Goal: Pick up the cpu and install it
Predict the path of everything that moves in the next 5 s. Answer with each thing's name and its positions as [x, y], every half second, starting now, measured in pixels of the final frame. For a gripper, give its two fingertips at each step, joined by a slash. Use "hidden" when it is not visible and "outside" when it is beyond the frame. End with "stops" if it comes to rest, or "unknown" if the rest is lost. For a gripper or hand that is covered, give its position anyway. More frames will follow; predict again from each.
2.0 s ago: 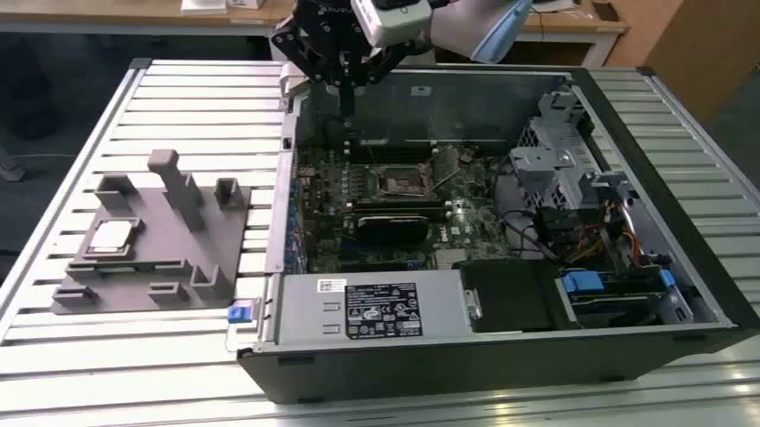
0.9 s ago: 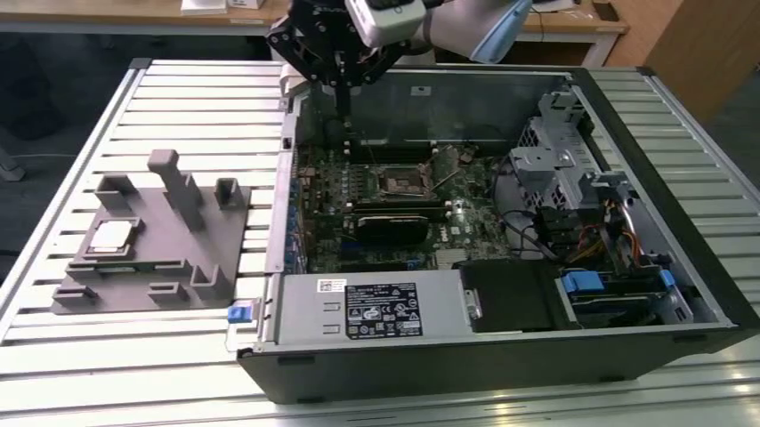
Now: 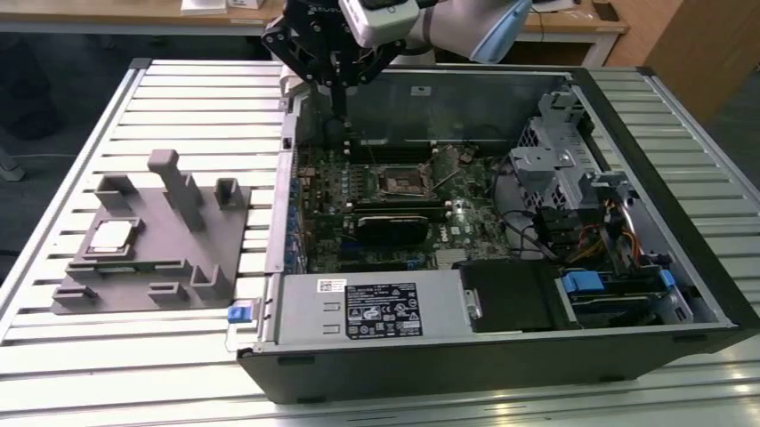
gripper: [342, 122]/[341, 122] [339, 122]/[339, 122] [337, 122]/[337, 122] [336, 122]/[335, 122] [334, 122]/[334, 122] [332, 122]/[331, 122] [330, 122]/[329, 122] [328, 122]/[327, 122] [326, 122]/[325, 122] [323, 122]/[322, 122] [310, 123]/[309, 123]

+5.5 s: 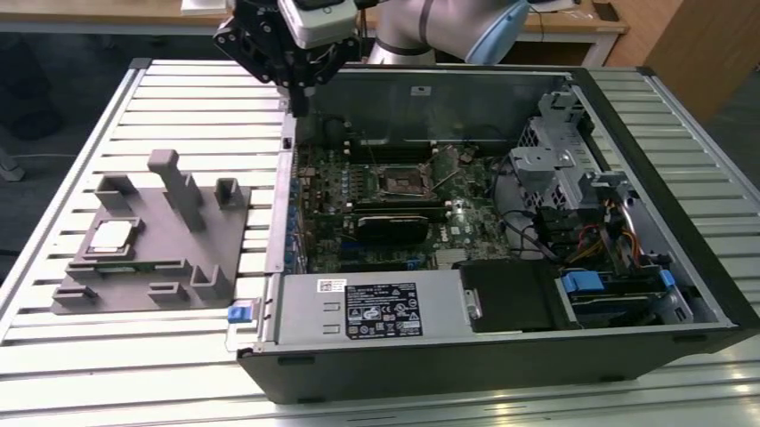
gripper: [304, 123]/[303, 123] [298, 124]/[298, 124] [294, 124]/[293, 124] [290, 125]/[290, 125] [286, 125]/[286, 125] [282, 125]/[281, 125] [277, 126]/[276, 126] [272, 126]/[271, 126] [266, 126]/[266, 126] [261, 126]/[261, 126] [256, 127]/[255, 127]

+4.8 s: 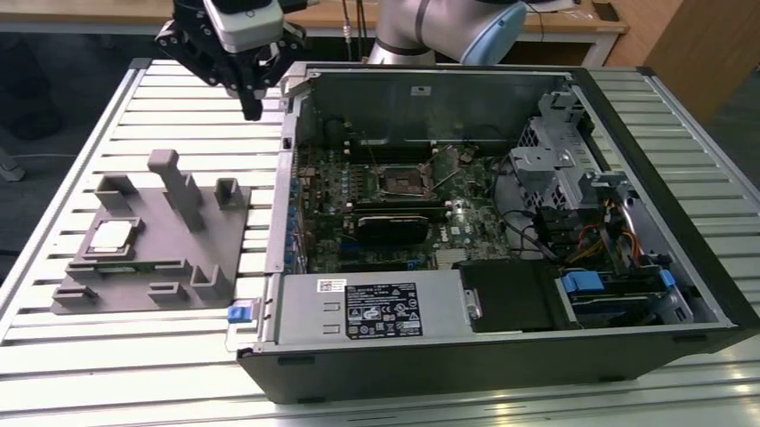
gripper: [258, 127]/[257, 127] [252, 127]/[252, 127] [247, 127]/[246, 127] [242, 127]/[241, 127] [237, 128]/[237, 128] [232, 128]/[232, 128] [228, 128]/[227, 128] [223, 129]/[222, 129] [219, 129]/[218, 129] [215, 129]/[214, 129] [210, 130]/[210, 130]

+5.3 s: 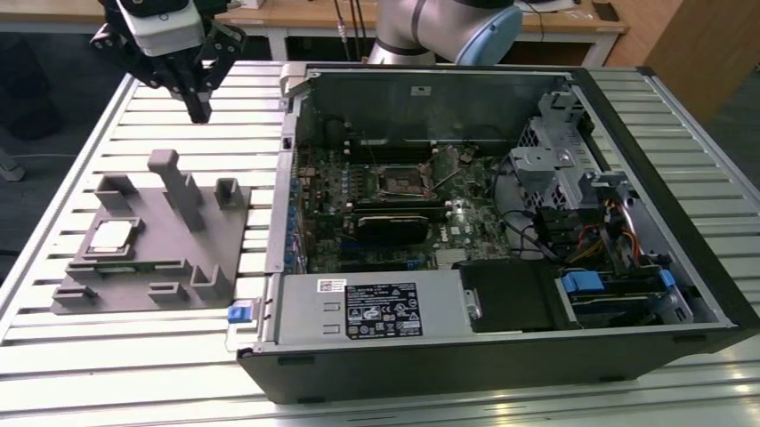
gripper: [207, 130]/[207, 130] [199, 131]/[199, 131] [189, 132]/[188, 132] [180, 133]/[179, 133] [170, 133]/[170, 133] [161, 134]/[160, 134] [150, 135]/[150, 135] [131, 135]/[130, 135] [112, 136]/[112, 136] [97, 137]/[96, 137] [84, 138]/[84, 138]

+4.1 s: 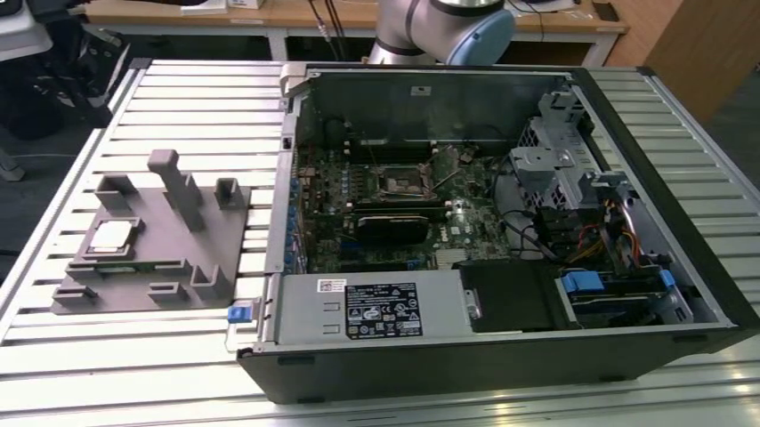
gripper: [109, 136]/[109, 136] [94, 137]/[93, 137] [82, 138]/[81, 138] [71, 140]/[70, 140] [61, 142]/[61, 142] [52, 144]/[51, 144] [46, 147]/[46, 147] [47, 151]/[46, 151] [50, 156]/[49, 156] [52, 160]/[52, 160] [54, 162]/[53, 162]

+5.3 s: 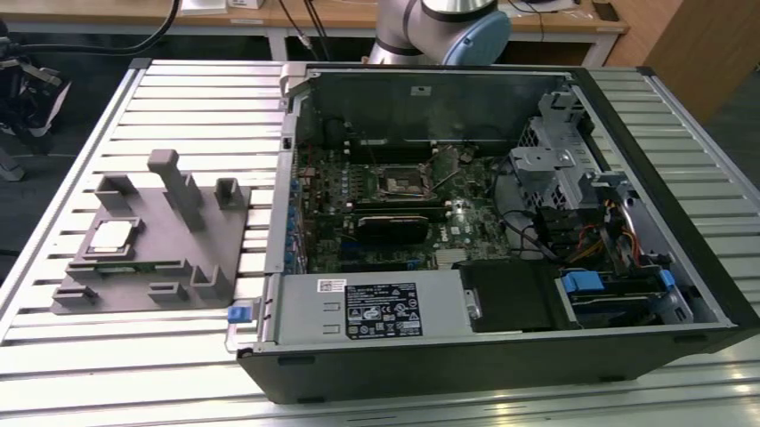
gripper: [54, 163]/[54, 163] [56, 165]/[55, 165] [57, 166]/[56, 166] [58, 168]/[58, 168] [60, 170]/[60, 170] [63, 173]/[62, 173] [65, 175]/[64, 175] [66, 176]/[66, 176] [68, 178]/[67, 178] [72, 181]/[66, 181] [84, 188]/[59, 187]

